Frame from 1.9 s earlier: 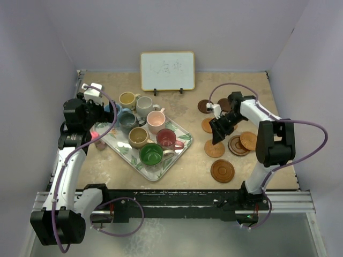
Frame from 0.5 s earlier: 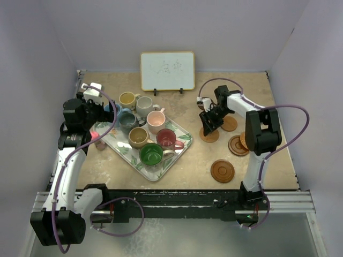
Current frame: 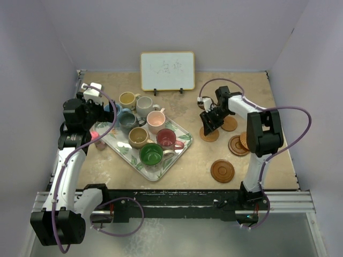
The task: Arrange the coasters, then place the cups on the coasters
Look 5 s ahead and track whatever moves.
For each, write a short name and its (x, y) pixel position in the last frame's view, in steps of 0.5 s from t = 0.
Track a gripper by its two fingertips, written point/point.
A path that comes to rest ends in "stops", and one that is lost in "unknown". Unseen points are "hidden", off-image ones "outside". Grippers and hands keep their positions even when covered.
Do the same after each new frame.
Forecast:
robot's right gripper: (205, 135)/(210, 132) (206, 138)/(211, 135) (205, 128)/(211, 124) (215, 113)/(223, 111) (217, 108)/(225, 107) (216, 104)/(225, 102) (216, 101)/(225, 99) (216, 99)/(225, 97) (219, 96)/(228, 93) (221, 123)/(229, 120) (204, 118)/(211, 113)

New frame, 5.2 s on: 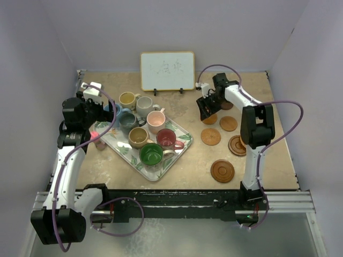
robot's right gripper: (202, 120)/(209, 115) (201, 125)/(207, 120) (200, 128)/(206, 123) (200, 122)/(207, 118) (219, 122)/(227, 119) (219, 124)/(227, 121) (220, 119)/(228, 116) (220, 117)/(228, 114) (220, 116)/(229, 114) (225, 125)/(234, 121) (239, 137)/(249, 133)

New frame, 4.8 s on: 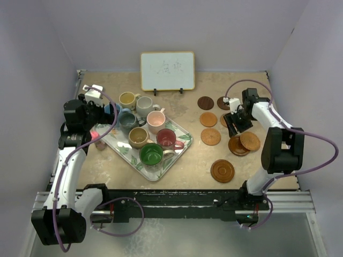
woven rattan coaster: (250, 141) (250, 141) (250, 142) (250, 142) (250, 142) (252, 147) (255, 151) stops
large ridged wooden coaster: (239, 146) (239, 146) (239, 146) (239, 146) (239, 146) (241, 153) (242, 161) stops
large ridged wooden coaster: (222, 171) (222, 171) (222, 171) (222, 171) (222, 171) (222, 171) (222, 171) (222, 171) (222, 171) (219, 168) (213, 163)
robot's right gripper: (230, 136)/(240, 132) (243, 138)/(253, 134) (243, 137)/(253, 134) (235, 148)/(243, 142) (232, 151)/(238, 146) (235, 158)/(239, 152) (237, 170)/(241, 165) (227, 163)/(231, 154) (223, 168)/(227, 155) (219, 166)/(223, 155) (211, 158)/(215, 148)

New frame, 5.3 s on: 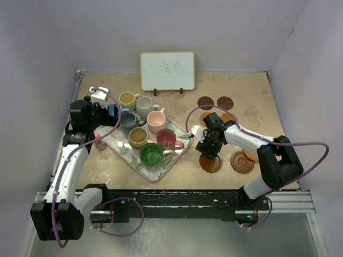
robot's right gripper: (209, 158)/(213, 148) (217, 156)/(223, 145) (234, 163)/(240, 154) (235, 169)/(240, 159) (235, 169)/(240, 160) (232, 169)/(236, 160) (233, 154)/(240, 146) (238, 148)/(247, 144) (237, 145)/(247, 142) (233, 141)/(243, 139) (236, 138)/(246, 135)

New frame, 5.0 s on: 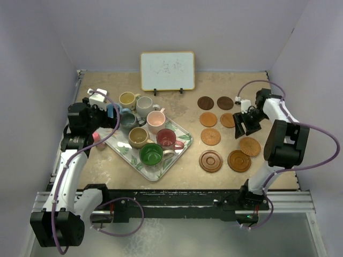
woven rattan coaster: (250, 146) (249, 146) (244, 144) (238, 141) (236, 140) stops
robot's left gripper: (102, 109)/(121, 115) (102, 110)/(122, 115) (102, 109)/(122, 115) (102, 109)/(122, 115) (102, 109)/(122, 115) (102, 109)/(121, 115) (101, 105)/(120, 113) (125, 106)/(140, 117) (145, 120)/(151, 133) (143, 112)/(152, 121) (143, 105)/(152, 109)
robot's right gripper: (236, 138)/(246, 135) (237, 147)/(248, 144) (229, 144)/(240, 140) (224, 142)/(235, 139) (221, 140)/(231, 137) (221, 139)/(230, 136) (223, 125)/(233, 119) (222, 121)/(232, 115) (223, 126)/(233, 120) (223, 130)/(233, 123) (223, 130)/(233, 123)

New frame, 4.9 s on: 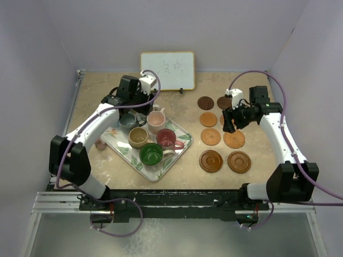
light pink mug: (156, 121) (156, 121) (156, 121) (156, 121) (158, 118) (165, 109) (174, 103) (177, 107) (178, 108) stops
robot's left gripper: (143, 104)/(152, 109) (144, 109)/(151, 112) (145, 113)/(151, 116) (149, 117)/(152, 118) (151, 114)/(152, 115) (161, 99)/(161, 100) (172, 94)/(173, 95) (178, 97)/(178, 98) stops
robot's right gripper: (223, 130)/(233, 123) (223, 130)/(233, 123) (223, 130)/(233, 123) (223, 130)/(233, 123) (223, 128)/(233, 122) (218, 119)/(226, 112) (201, 110)/(206, 99) (189, 108)/(191, 98) (188, 107)/(189, 105) (188, 109)/(188, 104) (187, 109)/(187, 107)

